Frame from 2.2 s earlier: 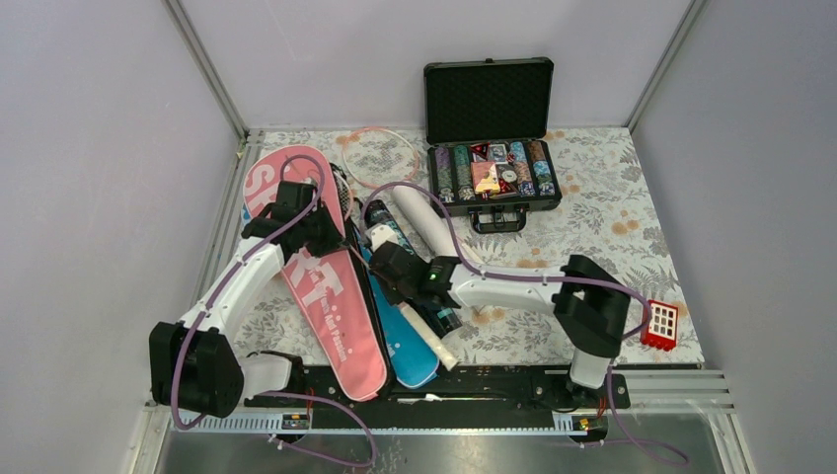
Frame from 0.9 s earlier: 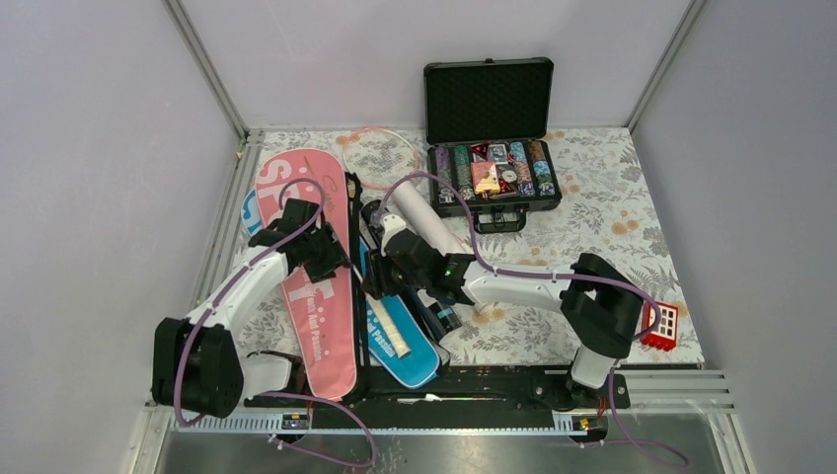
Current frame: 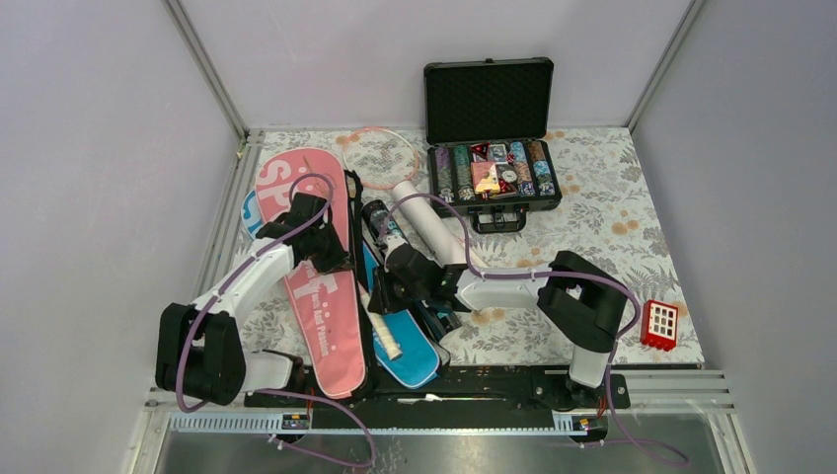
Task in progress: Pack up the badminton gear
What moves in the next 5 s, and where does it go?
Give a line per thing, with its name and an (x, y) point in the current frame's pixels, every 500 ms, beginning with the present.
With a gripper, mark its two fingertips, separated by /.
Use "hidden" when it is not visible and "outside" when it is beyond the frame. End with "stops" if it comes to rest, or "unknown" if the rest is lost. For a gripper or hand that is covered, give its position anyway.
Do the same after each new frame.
black shuttlecock tube: (412, 268) (412, 268) (412, 268) (412, 268) (412, 268) (412, 268) (412, 268) (412, 268) (412, 268) (426, 273) (469, 287)
robot's left gripper: (351, 266)/(352, 265) (356, 261)/(357, 261) (321, 274)/(345, 255) (287, 315)/(313, 291) (301, 317)/(322, 295) (307, 312)/(325, 290) (293, 268)/(324, 247) (303, 275)/(337, 261) (299, 268)/(333, 255) stops
robot's right gripper: (369, 308)/(375, 306) (356, 301)/(358, 301) (366, 300)/(384, 298) (357, 315)/(374, 312) (348, 320)/(356, 319) (336, 314)/(345, 314) (380, 264)/(395, 260) (412, 224)/(422, 219) (387, 234)/(408, 221) (395, 249)/(410, 235) (446, 270)/(457, 251)

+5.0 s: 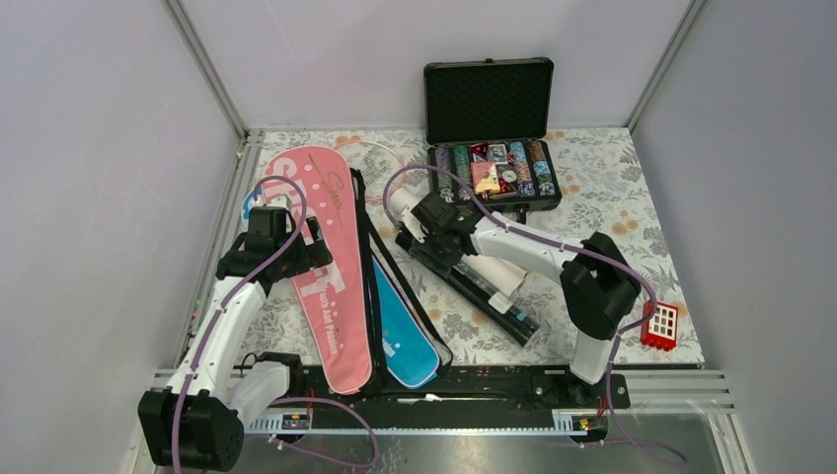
pink-framed badminton racket: (428, 212) (428, 212) (428, 212) (428, 212) (428, 212) (428, 212) (428, 212) (427, 210) (423, 201) (424, 165) (415, 181)
black shuttlecock tube: (468, 287) (474, 290) (475, 291) (475, 291) (475, 291) (475, 291) (475, 291) (470, 296) (462, 305) (456, 310) (468, 299)
white shuttlecock tube: (455, 241) (458, 242) (458, 242) (464, 248) (471, 253) (475, 257) (475, 257) (472, 260) (464, 268) (458, 274) (469, 263)
robot's left gripper: (294, 268)/(329, 255) (311, 245)/(340, 228) (345, 198)/(363, 178) (382, 196)/(392, 180) (414, 196)/(421, 185) (398, 175)/(408, 163) (392, 190)/(401, 180) (399, 193)/(402, 190) (401, 186)/(402, 185) (400, 136)/(401, 134) (393, 151)/(394, 150)
robot's right gripper: (442, 269)/(453, 250) (449, 266)/(465, 245) (428, 214)/(445, 197) (443, 231)/(456, 216) (461, 209)/(479, 195) (457, 198)/(475, 187) (452, 194)/(470, 182) (450, 193)/(467, 182) (449, 189)/(466, 177) (452, 190)/(470, 179) (445, 205)/(463, 195)

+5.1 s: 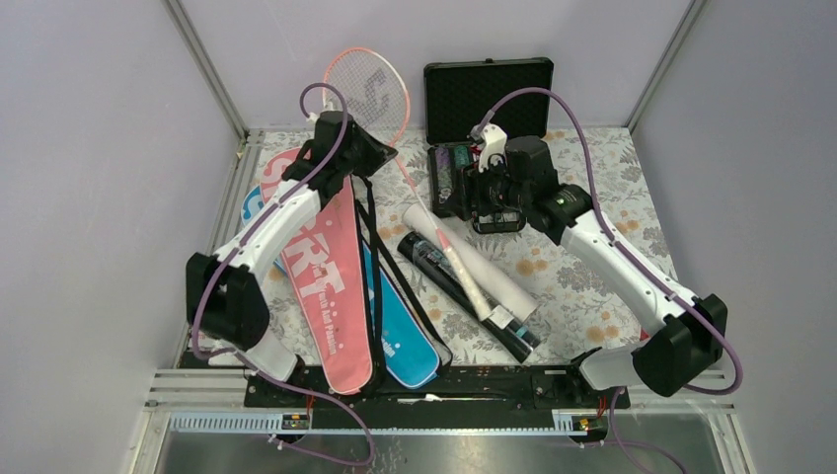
pink racket bag: (322, 263) (322, 263) (322, 263) (322, 263) (322, 263) (322, 263) (322, 262) (322, 262) (329, 265) (345, 268) (348, 267)
pink-framed badminton racket: (413, 185) (398, 218) (398, 230) (422, 231) (442, 242) (457, 259) (449, 287) (442, 313) (409, 306) (369, 264) (366, 259)
robot's left gripper: (393, 152)/(394, 151) (382, 180)/(384, 178) (381, 193)/(383, 192) (363, 222)/(378, 214) (350, 256)/(366, 251) (354, 262)/(357, 261) (352, 249)/(354, 248) (349, 250)/(350, 249) (355, 252)/(357, 252) (364, 262)/(365, 261) (369, 256)/(370, 255)
robot's right gripper: (444, 205)/(463, 195) (399, 228)/(414, 223) (393, 239)/(400, 238) (403, 248)/(403, 248) (443, 243)/(443, 243) (450, 256)/(450, 256) (440, 281)/(440, 281) (430, 305)/(430, 305) (393, 296)/(393, 296) (361, 258)/(361, 258) (359, 250)/(359, 250)

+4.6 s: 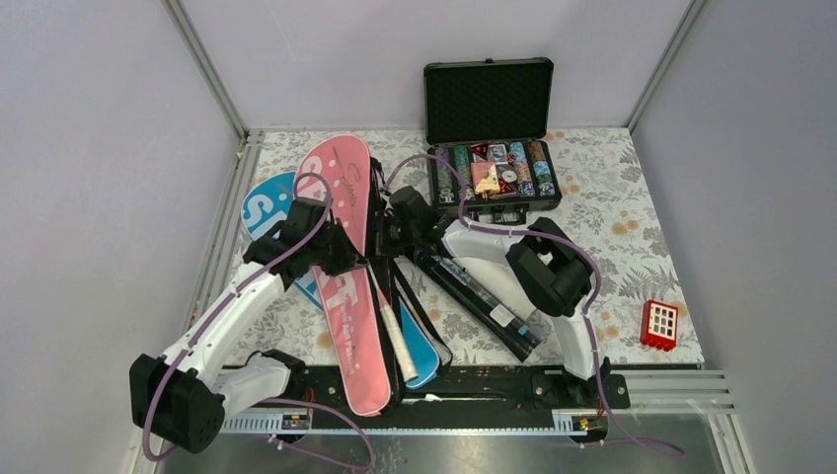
robot's left gripper: (366, 263)/(367, 262) (369, 257)/(369, 256) (347, 261)/(366, 243) (310, 304)/(333, 285) (319, 312)/(341, 292) (322, 312)/(343, 291) (326, 311)/(344, 289) (304, 288)/(329, 262) (299, 292)/(331, 269) (294, 282)/(325, 258) (286, 276)/(318, 250)
robot's right gripper: (361, 255)/(361, 255) (358, 249)/(361, 250) (375, 251)/(392, 252) (373, 317)/(392, 317) (361, 351)/(379, 349) (367, 350)/(385, 348) (356, 345)/(369, 345) (380, 304)/(402, 304) (378, 266)/(399, 267) (374, 267)/(395, 270) (376, 267)/(384, 268)

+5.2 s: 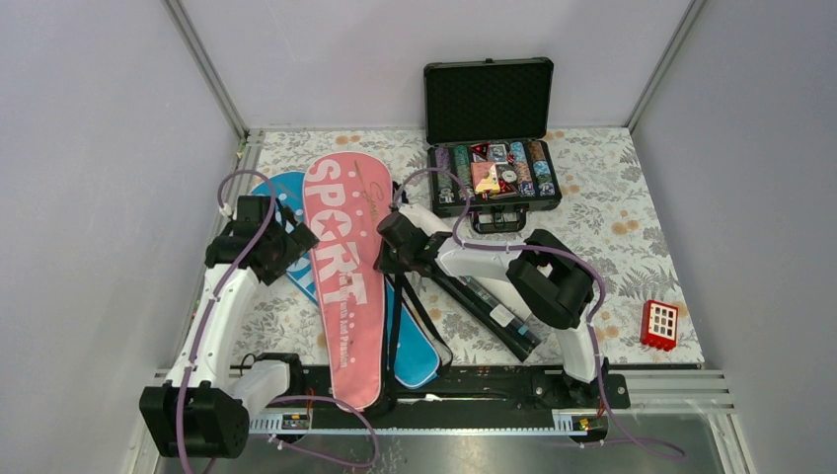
pink racket bag: (351, 272) (361, 256) (372, 249) (371, 266) (371, 269) (371, 272) (377, 278) (384, 283) (390, 288) stops
robot's left gripper: (283, 270)/(313, 243) (259, 199)/(283, 165) (251, 186)/(270, 150) (262, 200)/(281, 166) (264, 183)/(278, 154) (277, 177)/(278, 175) (277, 180)/(278, 179) (280, 188)/(281, 186) stops
robot's right gripper: (378, 266)/(378, 266) (376, 231)/(376, 231) (390, 263)/(390, 263) (381, 271)/(381, 271) (380, 273)/(380, 273) (378, 277)/(380, 274) (350, 223)/(357, 218) (311, 209)/(315, 205) (299, 213)/(311, 205) (290, 212)/(307, 201) (290, 209)/(294, 206)

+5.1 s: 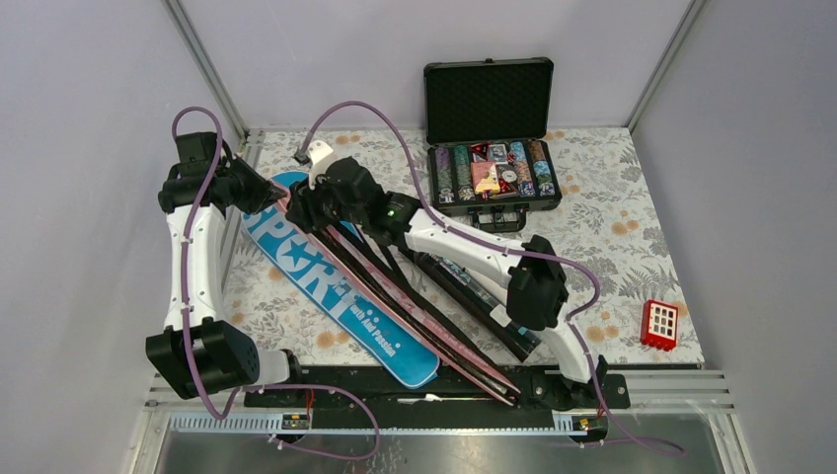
pink racket bag: (390, 289) (390, 289) (391, 289) (392, 290) (394, 291) (395, 290) (391, 287) (392, 287) (392, 288) (386, 301) (377, 317)
robot's right gripper: (287, 216)/(300, 206) (287, 211)/(301, 202) (290, 199)/(297, 197) (293, 210)/(303, 205) (300, 211)/(300, 211) (308, 213)/(308, 213) (313, 216)/(313, 216) (310, 212)/(315, 210) (327, 223)/(338, 215) (333, 232)/(343, 223) (342, 232)/(342, 232)

